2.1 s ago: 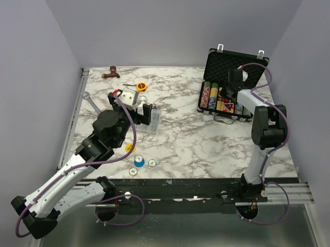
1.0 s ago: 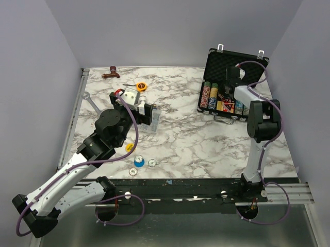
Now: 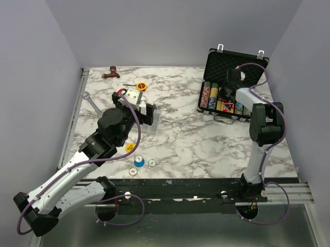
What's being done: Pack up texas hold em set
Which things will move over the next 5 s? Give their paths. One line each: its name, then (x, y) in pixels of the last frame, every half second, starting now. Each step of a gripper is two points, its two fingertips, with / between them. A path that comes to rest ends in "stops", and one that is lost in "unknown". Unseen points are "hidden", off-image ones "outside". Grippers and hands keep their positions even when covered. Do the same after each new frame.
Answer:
robot's left gripper: (133, 98)/(154, 105) (134, 98)/(155, 105) (134, 98)/(155, 106) (107, 97)/(131, 98) (90, 100)/(114, 96) (89, 100)/(114, 96) (89, 100)/(114, 96) (89, 100)/(114, 96) (90, 100)/(115, 96) (92, 99)/(116, 96) (96, 100)/(120, 97)
robot's right gripper: (220, 95)/(222, 96) (218, 94)/(221, 96) (217, 86)/(225, 91) (155, 132)/(167, 129) (135, 161)/(144, 151) (134, 160)/(143, 151) (127, 154)/(137, 145) (126, 152)/(133, 145) (133, 149)/(139, 144) (172, 137)/(180, 134) (214, 91)/(222, 94)

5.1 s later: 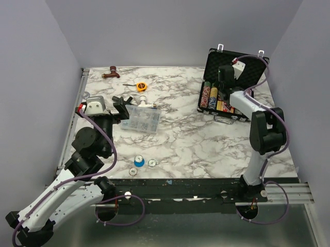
blue small blind button: (139, 162) (139, 162) (139, 162) (139, 162) (139, 162) (139, 162) (139, 162) (140, 161) (148, 155) (163, 146) (173, 141)
robot's left gripper: (98, 99)/(122, 97) (104, 99)/(127, 98) (106, 99)/(129, 98) (107, 100)/(130, 99) (118, 100)/(140, 101) (124, 142)/(143, 139) (130, 166)/(145, 163) (134, 162)/(144, 161) (146, 149)/(154, 149) (162, 143)/(169, 143) (172, 140)/(177, 138)
robot's right gripper: (220, 82)/(227, 85) (218, 86)/(225, 89) (220, 88)/(226, 92) (218, 86)/(228, 92) (189, 89)/(201, 92) (176, 108)/(188, 109) (174, 107)/(184, 108) (173, 107)/(183, 108) (174, 107)/(184, 108) (175, 106)/(186, 107) (176, 107)/(187, 109)

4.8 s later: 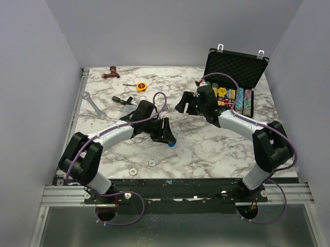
blue small blind button: (172, 143) (174, 139) (173, 137) (173, 136) (177, 133) (187, 123) (201, 108) (215, 92) (223, 87) (227, 89) (230, 91)
robot's left gripper: (170, 142)/(175, 141) (174, 138)/(178, 135) (170, 139)/(175, 135) (172, 136)/(176, 132) (174, 136)/(178, 132) (166, 131)/(176, 124) (149, 104)/(163, 106) (144, 114)/(159, 116) stops
robot's right gripper: (176, 108)/(186, 109) (177, 108)/(188, 109) (183, 128)/(194, 129) (174, 136)/(180, 136) (174, 137)/(177, 137) (189, 129)/(189, 129) (218, 88)/(218, 88) (215, 94)/(216, 94) (213, 86)/(216, 92) (225, 85)/(231, 92) (228, 88)/(239, 94)

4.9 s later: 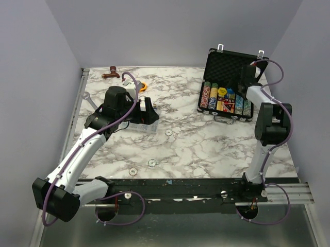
blue small blind button: (230, 91) hidden hidden hidden hidden hidden (223, 93) stops
robot's left gripper: (144, 114)/(159, 117) (144, 114)/(159, 117) (144, 114)/(159, 117) (144, 114)/(159, 117) (144, 115)/(159, 118) (145, 115)/(160, 117) (145, 115)/(160, 118) (146, 116)/(161, 119) (142, 135)/(158, 137) (133, 126)/(150, 126) (131, 123)/(148, 124)
robot's right gripper: (229, 87)/(239, 93) (224, 88)/(236, 93) (226, 89)/(237, 92) (227, 89)/(236, 92) (228, 90)/(235, 92) (222, 89)/(230, 92) (219, 88)/(228, 91) (213, 87)/(225, 91) (170, 136)/(181, 133) (166, 135)/(176, 131) (164, 133)/(173, 130)

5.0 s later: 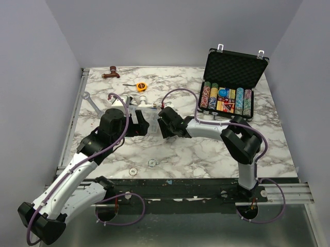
robot's left gripper: (131, 123)/(148, 124) (131, 123)/(148, 124) (131, 119)/(148, 117) (144, 112)/(155, 106) (129, 104)/(143, 101) (127, 103)/(142, 101) (128, 103)/(142, 101) (128, 104)/(143, 101) (130, 105)/(144, 102) (138, 109)/(149, 105) (156, 120)/(163, 115)
robot's right gripper: (164, 133)/(173, 130) (165, 132)/(171, 130) (171, 131)/(176, 130) (166, 130)/(177, 126) (164, 135)/(177, 131) (166, 135)/(175, 131) (167, 136)/(176, 133) (167, 136)/(174, 133) (168, 135)/(174, 133) (175, 134)/(181, 132) (168, 127)/(173, 125)

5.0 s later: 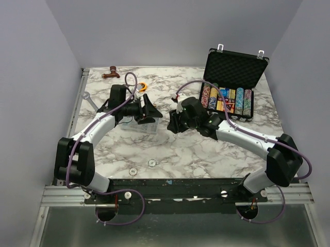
robot's left gripper: (156, 120)/(162, 115) (161, 125)/(167, 121) (154, 121)/(163, 119) (148, 117)/(159, 114) (117, 121)/(132, 116) (81, 131)/(100, 131) (66, 147)/(79, 148) (58, 152)/(65, 153) (57, 155)/(62, 156) stops
robot's right gripper: (168, 127)/(173, 125) (167, 126)/(171, 123) (166, 127)/(172, 125) (165, 128)/(173, 125) (163, 129)/(172, 125) (162, 137)/(169, 132) (160, 148)/(165, 140) stops

